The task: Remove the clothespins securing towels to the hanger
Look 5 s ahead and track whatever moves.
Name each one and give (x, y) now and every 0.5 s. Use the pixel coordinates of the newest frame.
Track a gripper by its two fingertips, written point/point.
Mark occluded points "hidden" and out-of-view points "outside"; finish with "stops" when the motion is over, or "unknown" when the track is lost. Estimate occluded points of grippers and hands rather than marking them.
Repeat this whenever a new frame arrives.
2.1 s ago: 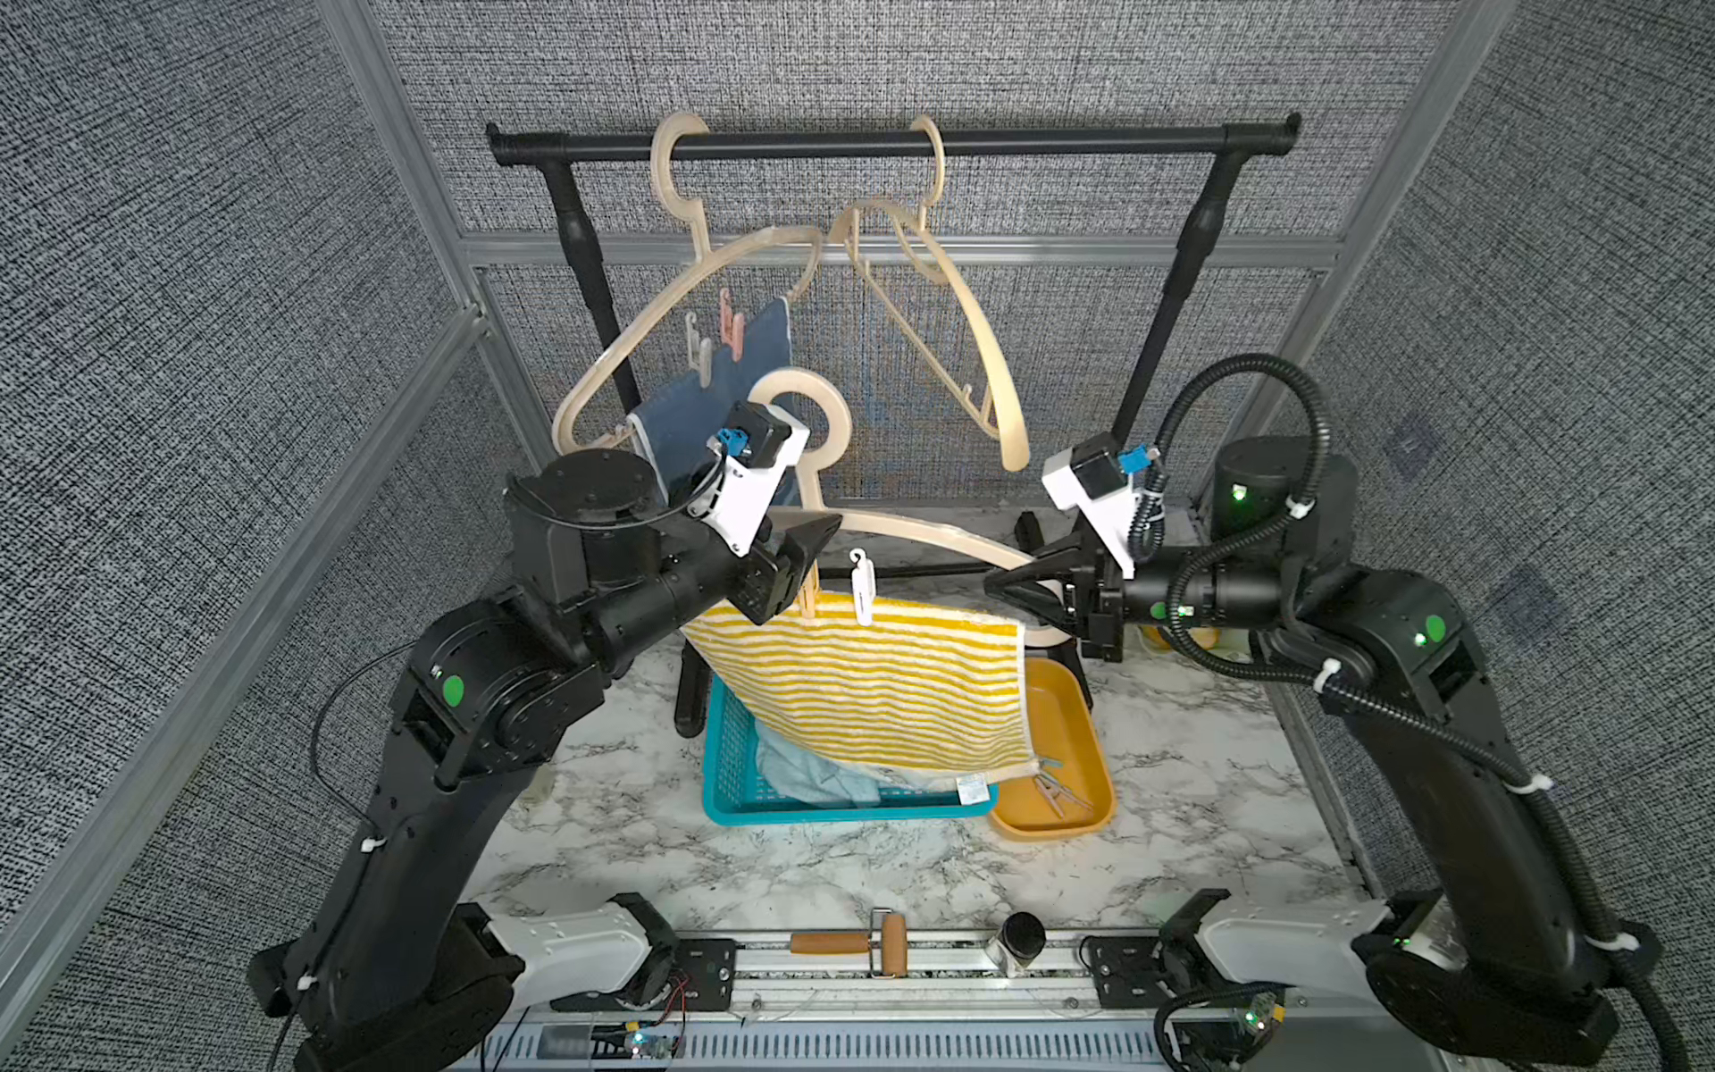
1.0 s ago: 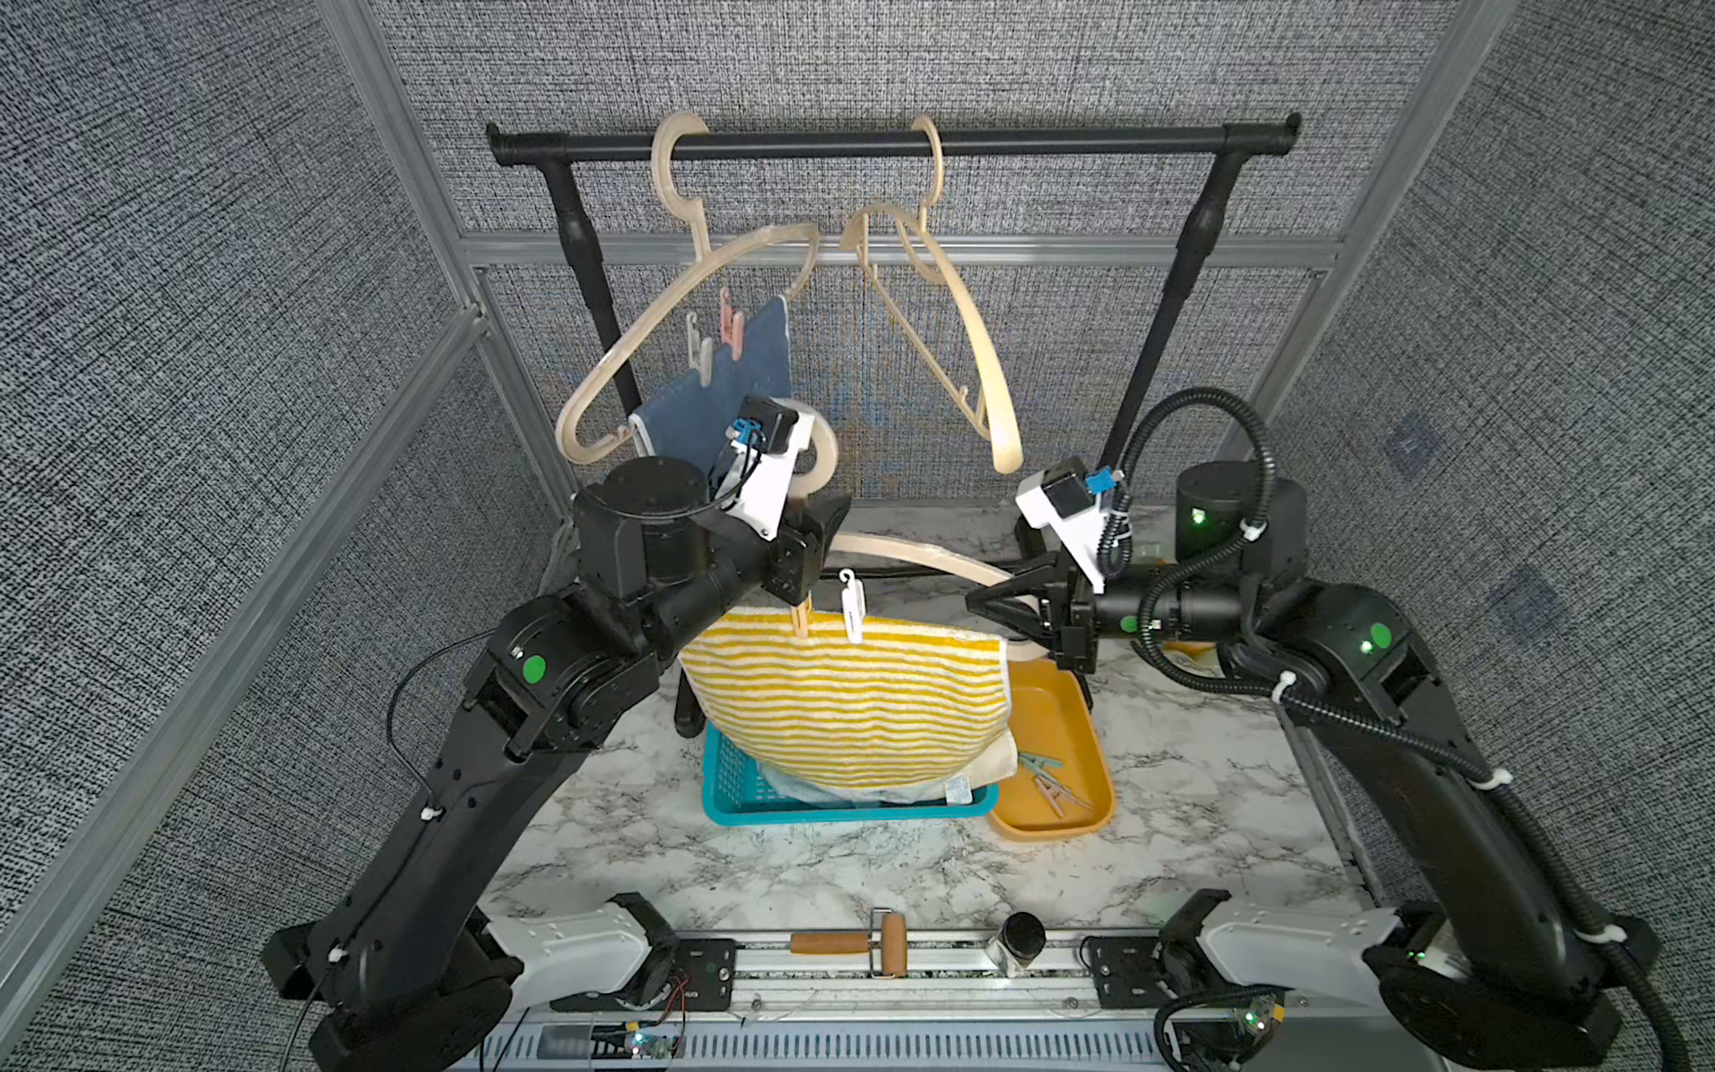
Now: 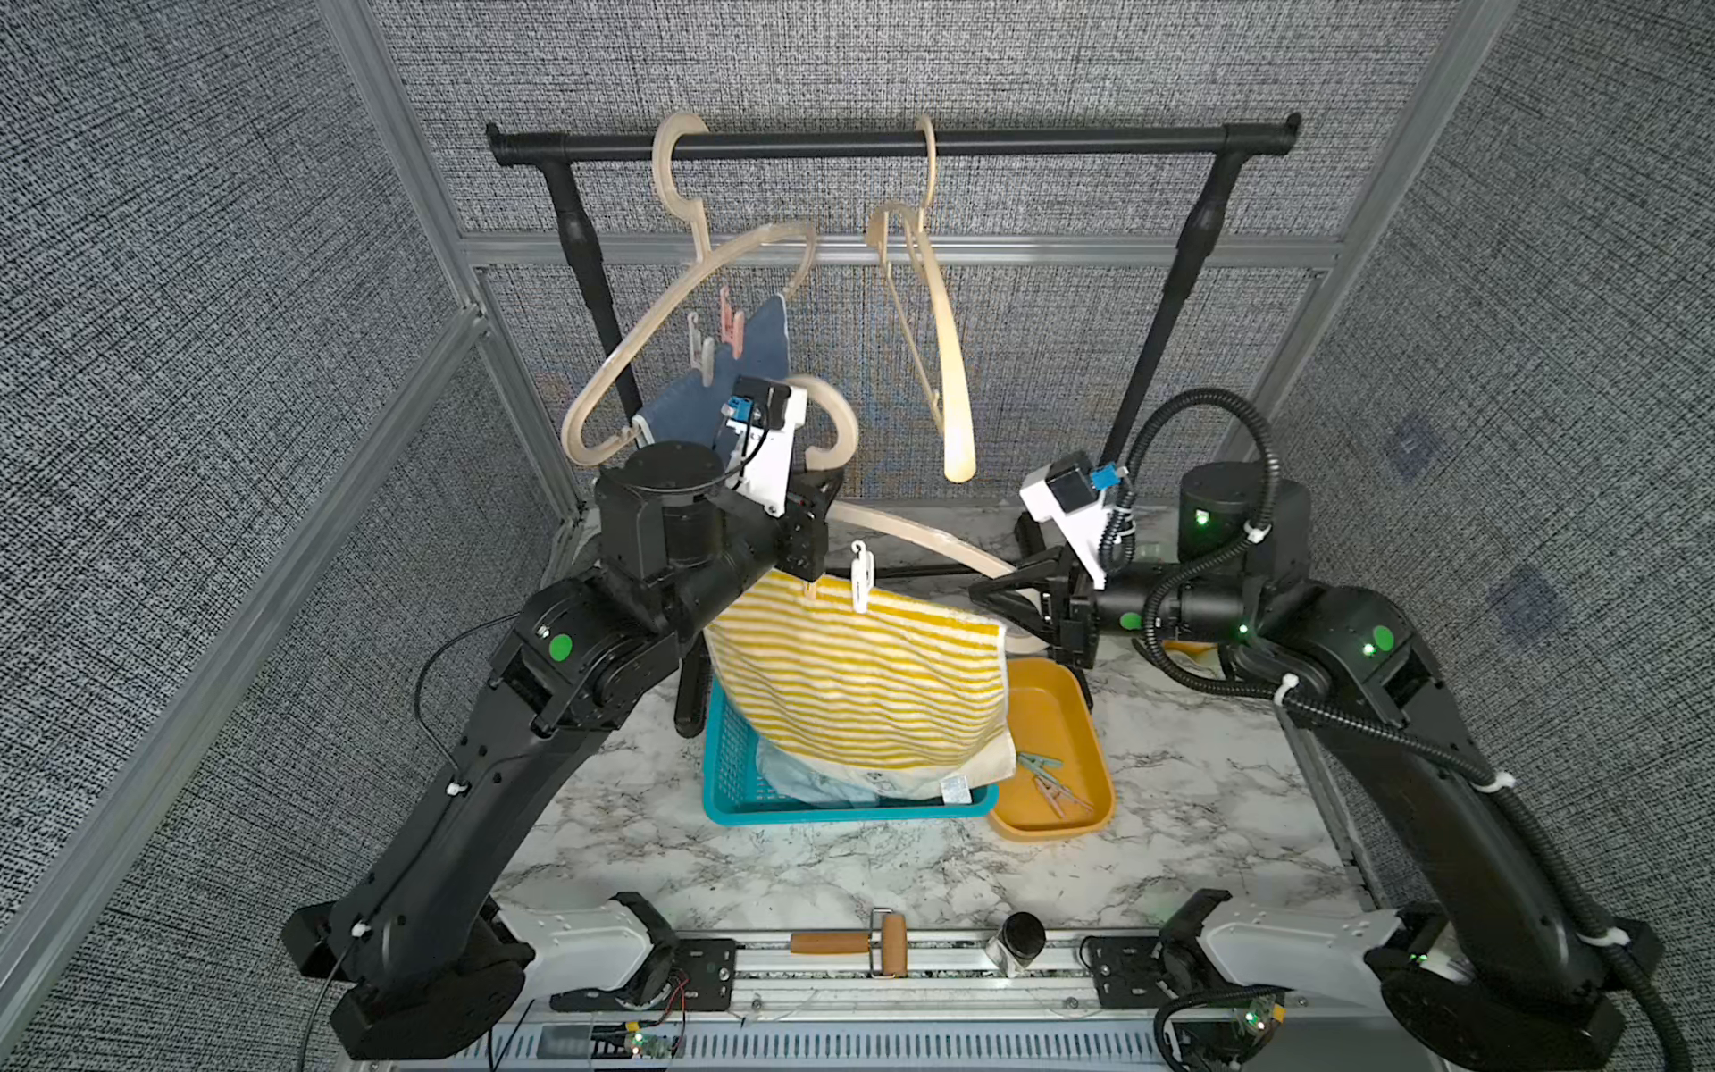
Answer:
beige plastic hanger: (847, 544) (850, 555) (852, 565) (856, 567) (860, 563) (861, 560) (864, 560) (869, 560) stops
orange clothespin: (809, 574) (813, 586) (817, 598) (824, 601) (828, 595) (834, 592) (838, 590) (848, 590) (853, 591) stops
white clothespin: (860, 576) (863, 588) (866, 600) (872, 603) (876, 598) (882, 592) (885, 590) (888, 590) (893, 591) (898, 592) hidden
robot's left gripper: (827, 473)/(837, 477) (829, 514)/(842, 520) (844, 503)/(856, 507) (844, 514)/(857, 517) (853, 507)/(865, 510) (858, 507)/(871, 510) (865, 507)/(877, 510) (873, 503)/(886, 507) (875, 505)/(887, 509) (883, 504)/(895, 508) (898, 513)/(910, 517)
robot's right gripper: (971, 591)/(972, 589) (973, 616)/(994, 581) (925, 716)/(943, 666) (882, 643)/(912, 606) (863, 628)/(895, 597) (857, 612)/(890, 584) (857, 608)/(888, 581) (872, 603)/(905, 575) (874, 599)/(910, 572) (860, 596)/(891, 567) (877, 599)/(901, 573)

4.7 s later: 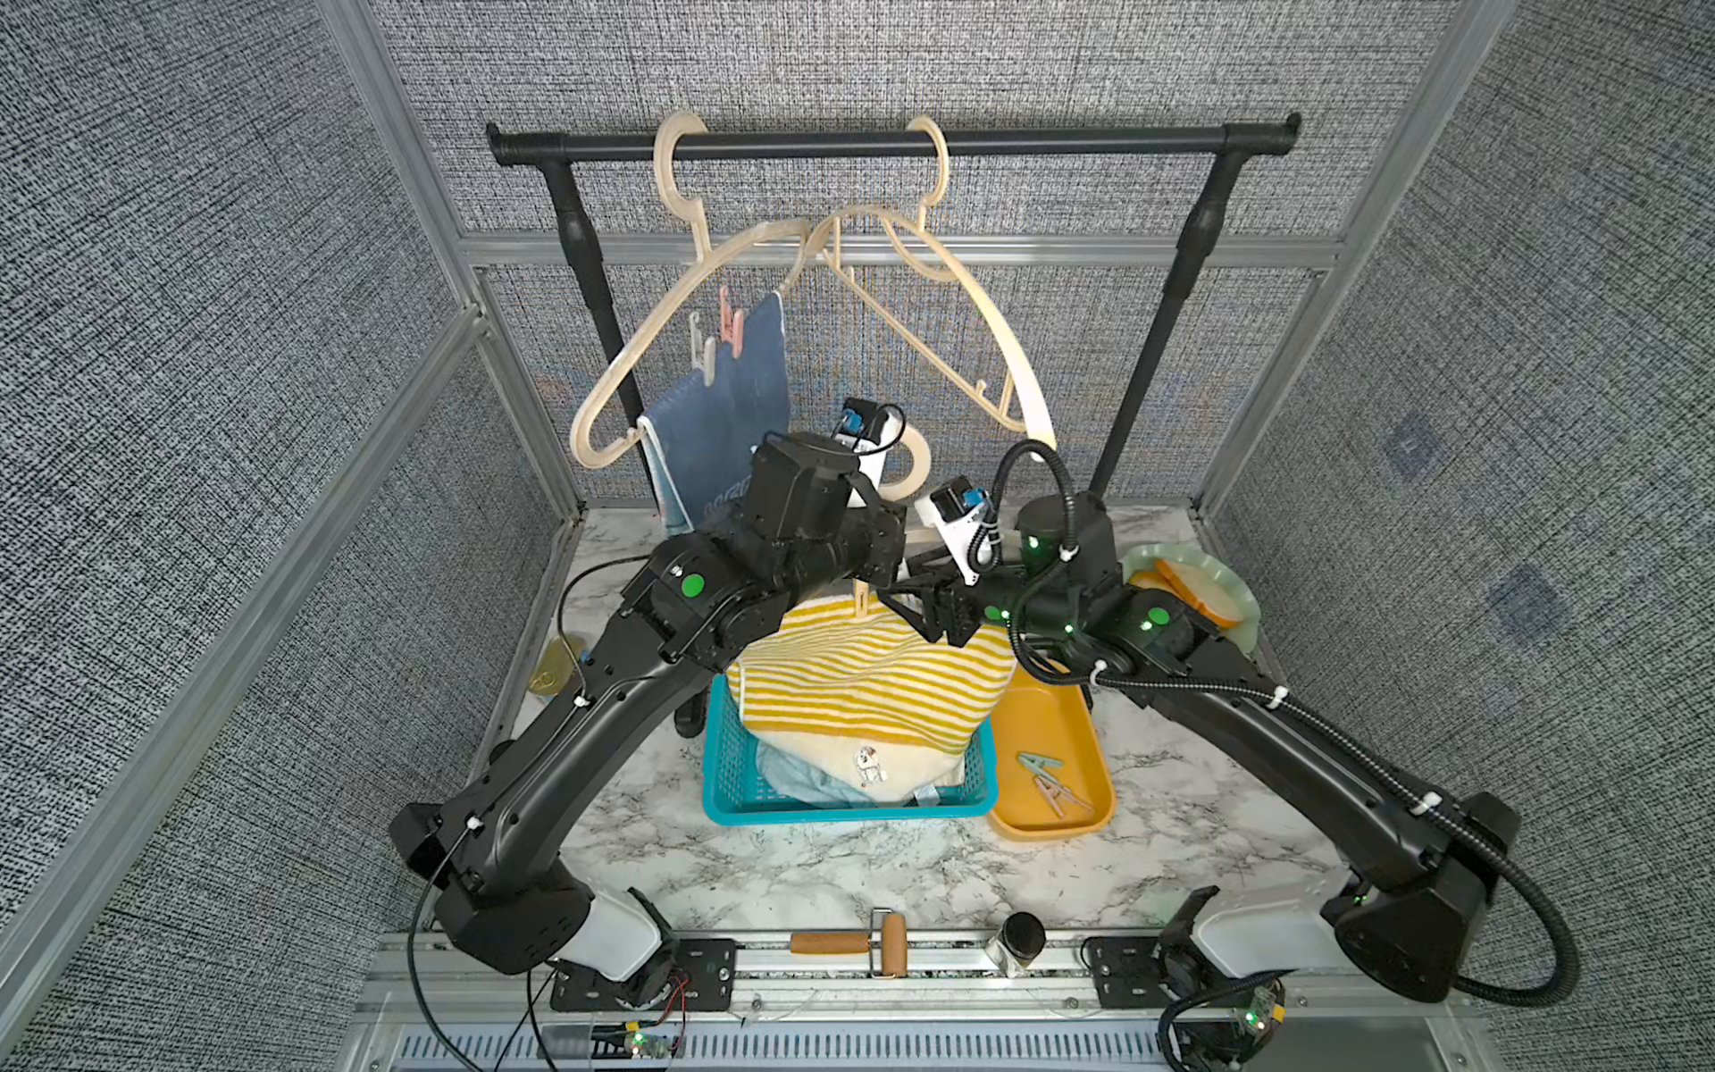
beige plastic hanger: (879, 563) (880, 565) (881, 567) (879, 574) (870, 596) (878, 604) (886, 611) (892, 613) (893, 599) (903, 584) (910, 574)
orange clothespin: (860, 592) (862, 594) (864, 596) (867, 603) (871, 627) (869, 638) (867, 650) (866, 656) (867, 638) (864, 610) (871, 599)
white clothespin: (900, 592) hidden hidden hidden hidden hidden hidden (904, 646) (906, 634) (908, 621) (911, 611)
robot's left gripper: (890, 509)/(902, 513) (899, 513)/(911, 517) (900, 511)/(912, 515) (904, 523)/(913, 526) (912, 547)/(917, 549) (919, 551)/(924, 554) (930, 568)/(934, 573) (911, 587)/(915, 591) (917, 569)/(920, 573) (900, 530)/(914, 545) (832, 609)/(857, 631)
robot's right gripper: (878, 592)/(907, 566) (875, 600)/(899, 573) (879, 593)/(907, 565) (873, 599)/(897, 572) (898, 603)/(917, 576) (966, 564)/(988, 530) (945, 590)/(951, 561) (933, 619)/(936, 585) (930, 609)/(935, 577) (949, 599)/(949, 596) (953, 591)/(954, 589)

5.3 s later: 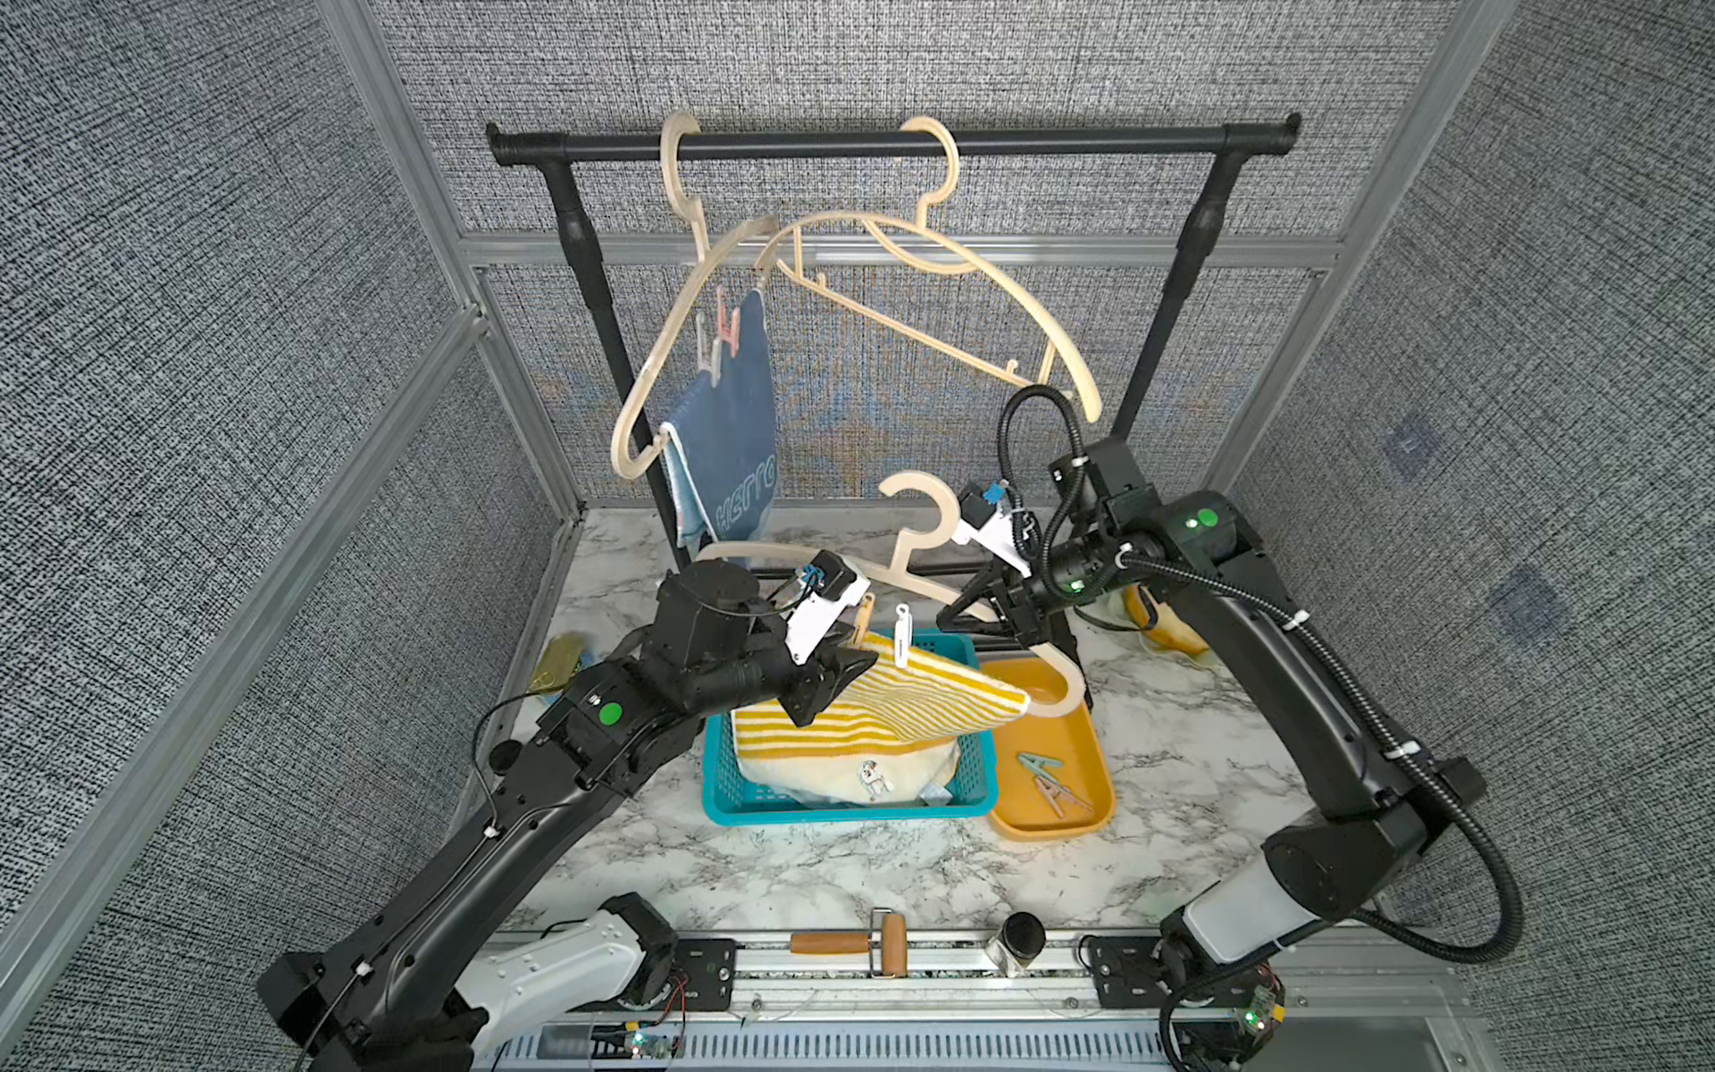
beige plastic hanger: (898, 595) (911, 627) (902, 632) (893, 640) (889, 646) (887, 650) (885, 645) (881, 638) stops
orange clothespin: (863, 624) (874, 651) (864, 658) (857, 670) (852, 682) (848, 692) (844, 684) (839, 672) (837, 662) (839, 659) (844, 641)
white clothespin: (903, 635) (916, 667) (906, 672) (896, 683) (891, 696) (888, 708) (885, 699) (881, 686) (879, 675) (882, 675) (892, 665)
robot's left gripper: (854, 632)/(875, 657) (844, 614)/(875, 652) (862, 632)/(885, 668) (875, 650)/(888, 680) (873, 672)/(880, 694) (871, 686)/(875, 699) (870, 686)/(874, 698) (855, 654)/(862, 665) (841, 631)/(850, 639) (847, 628)/(864, 642) (833, 627)/(856, 646)
robot's right gripper: (941, 624)/(942, 621) (952, 659)/(953, 657) (941, 669)/(941, 666) (934, 672)/(934, 670) (932, 678)/(932, 675) (929, 682)/(929, 679) (926, 679)/(926, 677) (922, 661)/(923, 659) stops

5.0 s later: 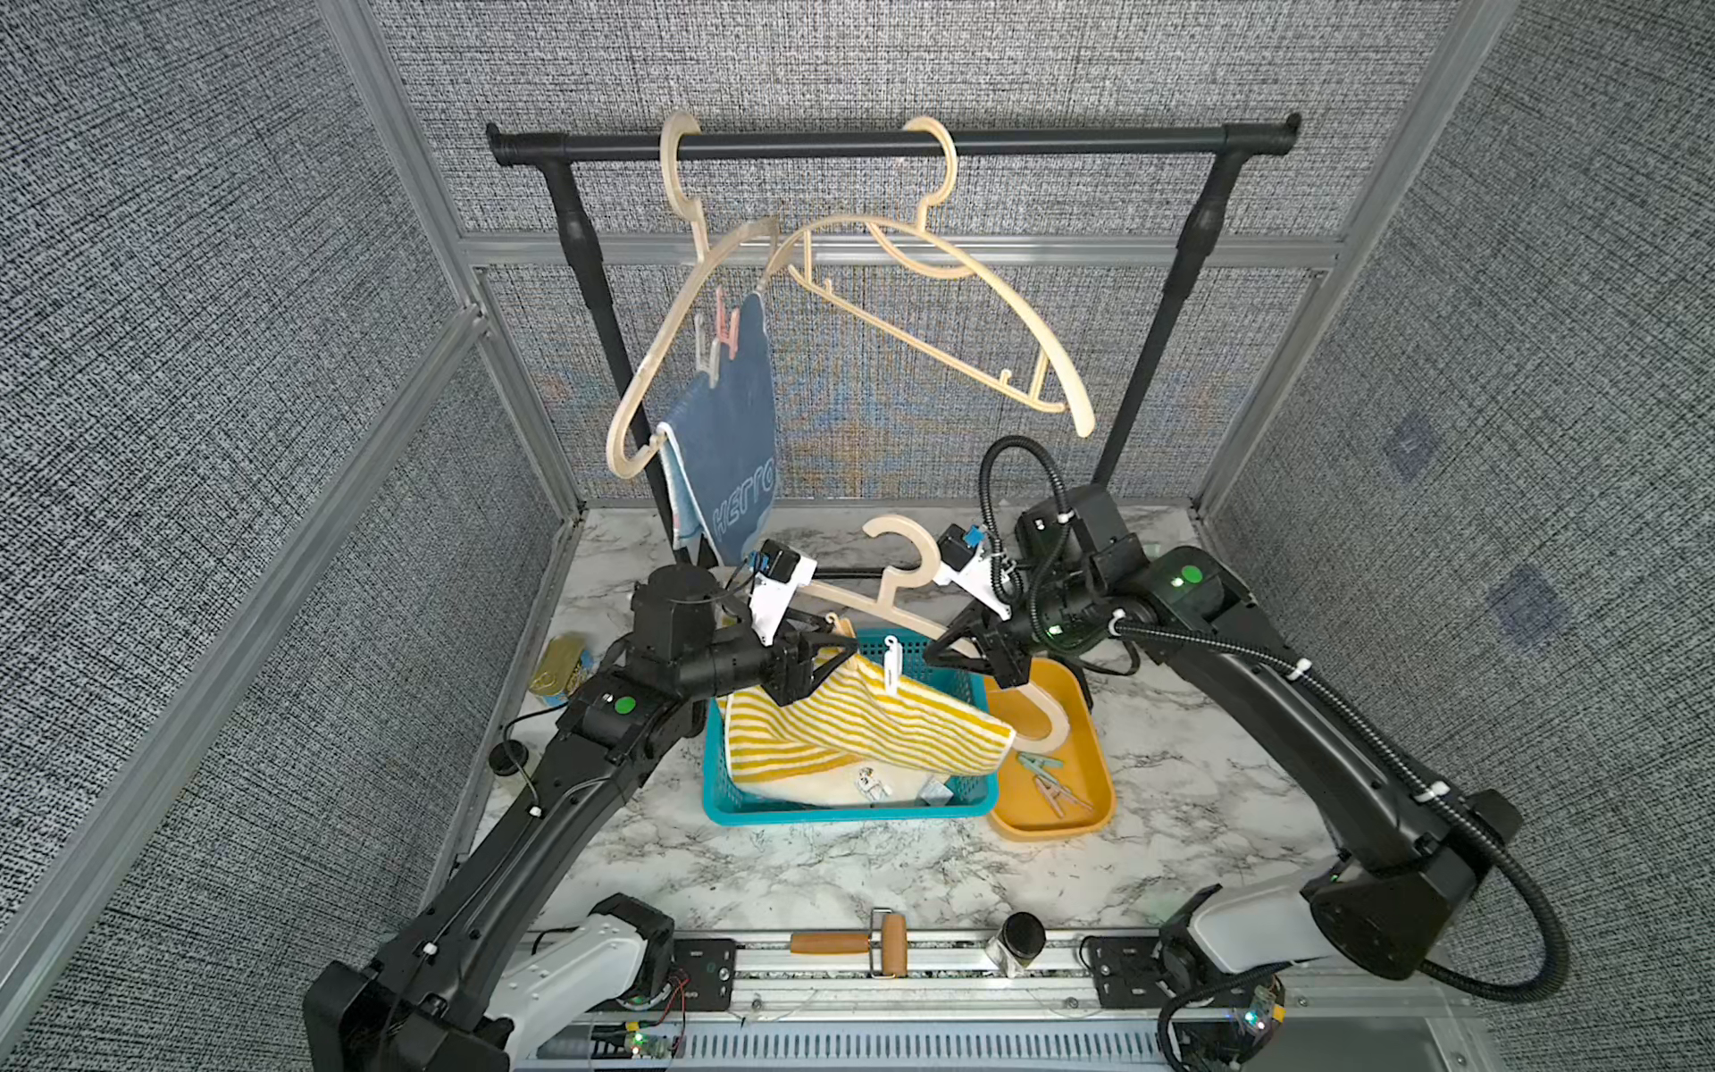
yellow striped towel: (860, 726) (860, 728) (861, 732) (863, 729) (863, 724) (860, 724) (860, 732) (857, 734) (855, 734) (852, 724) (847, 694)
orange clothespin: (844, 641) (841, 647) (845, 654) (850, 649) (852, 635) (849, 632) (836, 651) (839, 659) (839, 681) (828, 646) (894, 693)
robot's left gripper: (833, 627)/(856, 646) (839, 626)/(857, 652) (845, 649)/(858, 681) (851, 630)/(865, 664) (847, 613)/(867, 649) (850, 608)/(873, 644) (862, 633)/(873, 665) (858, 645)/(864, 667) (860, 658)/(861, 661) (840, 614)/(845, 621) (875, 673)/(880, 681)
robot's right gripper: (927, 657)/(927, 655) (928, 665)/(928, 663) (933, 672)/(933, 670) (931, 675)/(931, 672) (929, 671)/(930, 669) (923, 671)/(923, 669) (929, 672)/(929, 670) (931, 675)/(931, 673) (930, 675)/(930, 674) (918, 659)/(918, 657) (907, 610)/(908, 608)

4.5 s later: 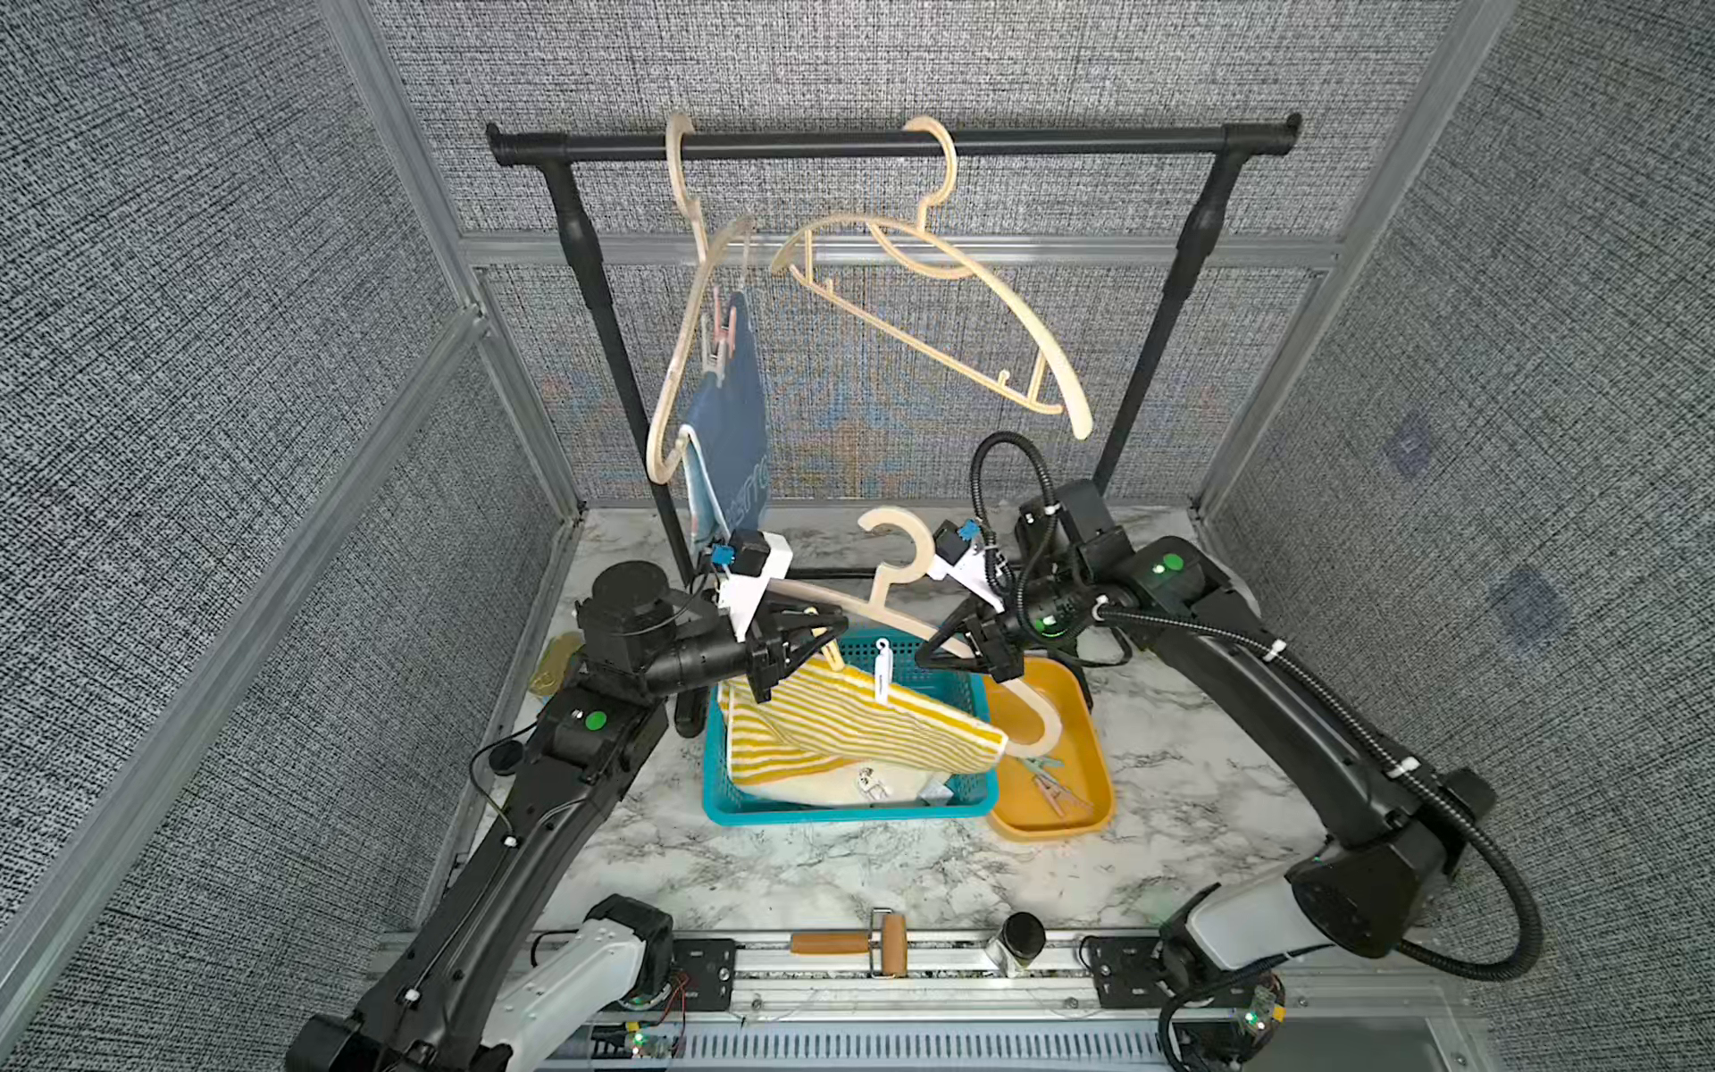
beige plastic hanger: (882, 624) (884, 598) (887, 571) (890, 544) (906, 534) (914, 525) (924, 517) (935, 511) (935, 517) (924, 554) (911, 606)
yellow striped towel: (852, 724) (847, 694) (841, 665) (836, 635) (845, 622) (845, 616) (842, 606) (841, 592) (840, 593) (853, 641) (876, 713)
orange clothespin: (828, 646) (894, 693) (960, 741) (1026, 788) (1058, 799) (1057, 800) (1050, 803) hidden hidden hidden (1048, 804)
white clothespin: (882, 670) (883, 641) (883, 611) (884, 582) (903, 572) (905, 568) (905, 559) (909, 548) (914, 550) (909, 592) (898, 654)
robot's left gripper: (840, 614)/(845, 621) (875, 673)/(880, 681) (943, 775)/(947, 783) (1027, 774)/(1031, 781) (1060, 762)/(1066, 767) (1046, 748)/(1075, 771) (1070, 754)/(1097, 784) (1058, 776)/(1081, 812) (1147, 787)/(1165, 826) (926, 645)/(955, 671) (862, 628)/(888, 655)
robot's right gripper: (918, 659)/(918, 657) (907, 609)/(908, 608) (895, 578)/(896, 577) (914, 579)/(915, 578) (926, 576)/(927, 575) (932, 572)/(933, 571) (950, 557)/(951, 556) (957, 557)/(958, 557) (950, 545)/(952, 544) (953, 610)/(953, 609) (941, 653)/(941, 651)

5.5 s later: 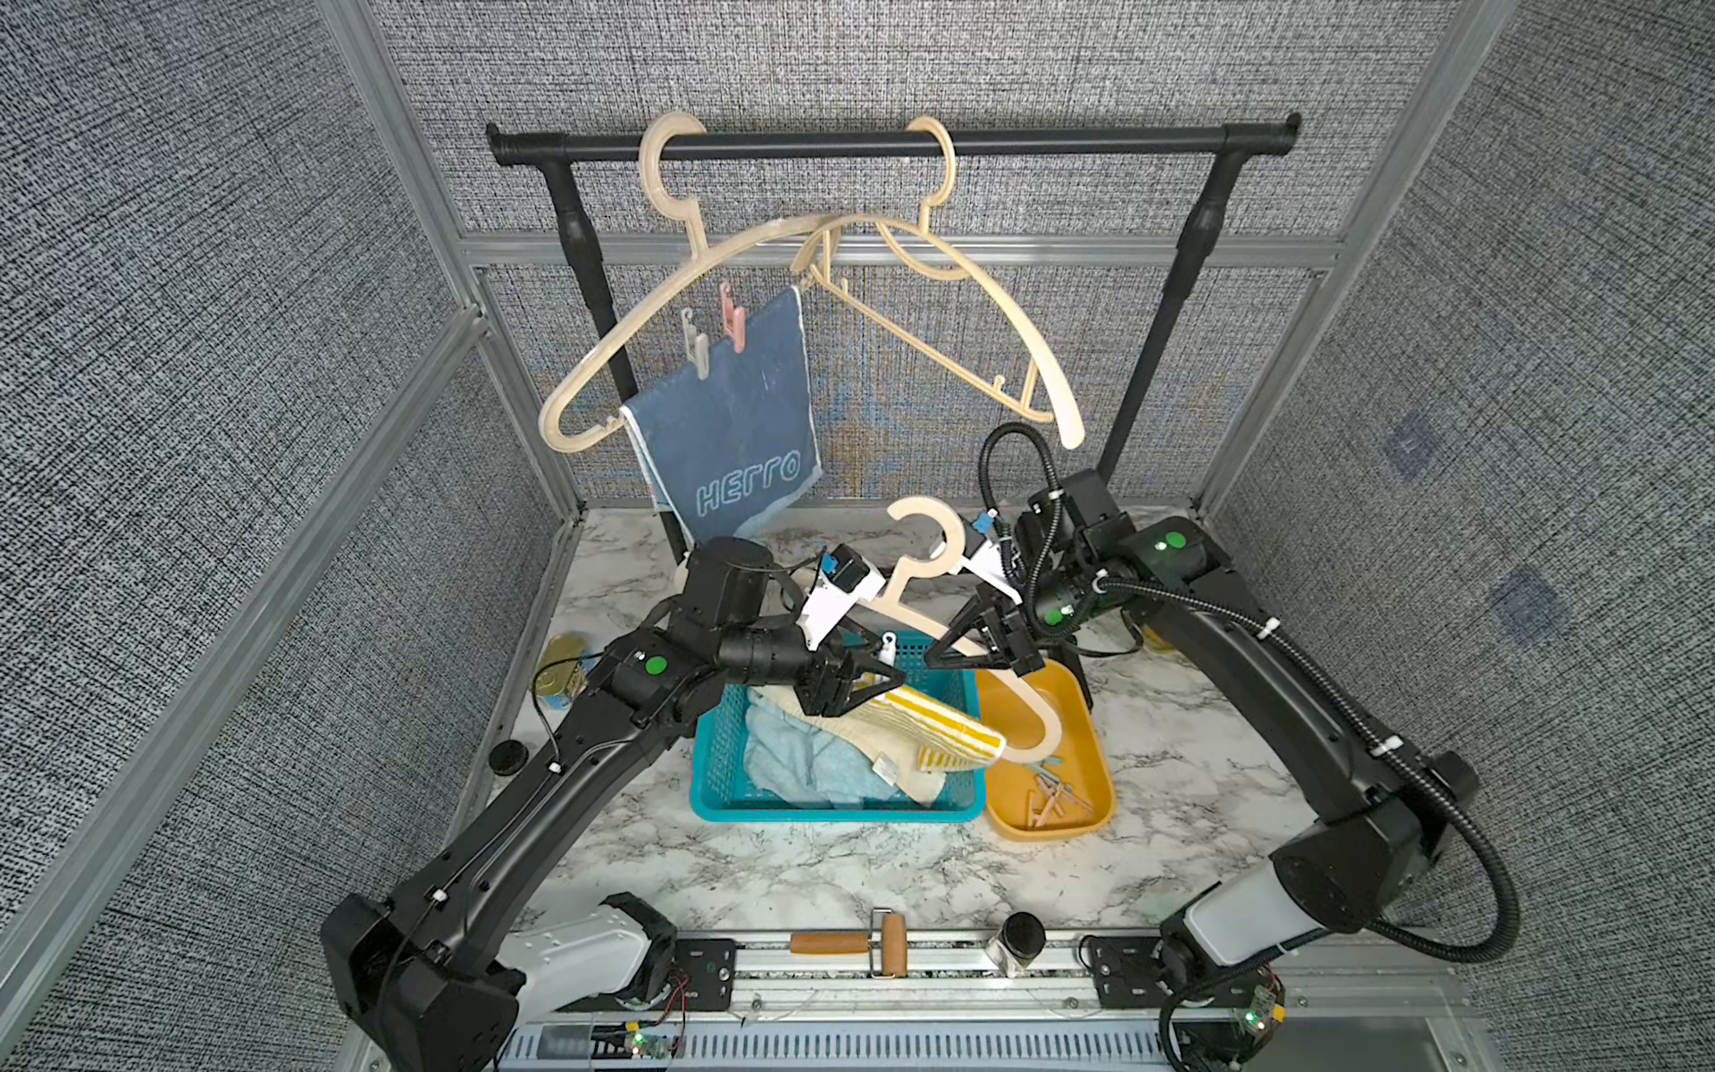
beige plastic hanger: (898, 616) (895, 619) (898, 622) (898, 624) (897, 630) (894, 629) (888, 621) (884, 591) (890, 557) (903, 535) (919, 523)
yellow striped towel: (871, 716) (868, 718) (868, 721) (871, 725) (871, 729) (871, 731) (867, 727) (859, 696) (849, 650) (848, 624) (855, 608)
white clothespin: (884, 665) (887, 667) (887, 670) (888, 677) (889, 687) (887, 692) (882, 690) (892, 690) (950, 766) (1013, 806) (1045, 799)
robot's left gripper: (883, 646)/(902, 678) (884, 641)/(903, 673) (893, 640)/(911, 671) (903, 664)/(913, 697) (909, 676)/(913, 699) (909, 684)/(912, 700) (906, 674)/(908, 680) (895, 634)/(899, 641) (968, 765)/(972, 772) (1035, 782)/(1041, 788) (1063, 759)/(1070, 764)
robot's right gripper: (927, 662)/(927, 660) (927, 667)/(927, 665) (926, 669)/(926, 667) (925, 671)/(925, 670) (925, 674)/(925, 673) (923, 671)/(923, 669) (916, 661)/(916, 659) (911, 630)/(912, 628) (913, 590)/(914, 589) (930, 572)/(932, 571) (942, 561)/(944, 560)

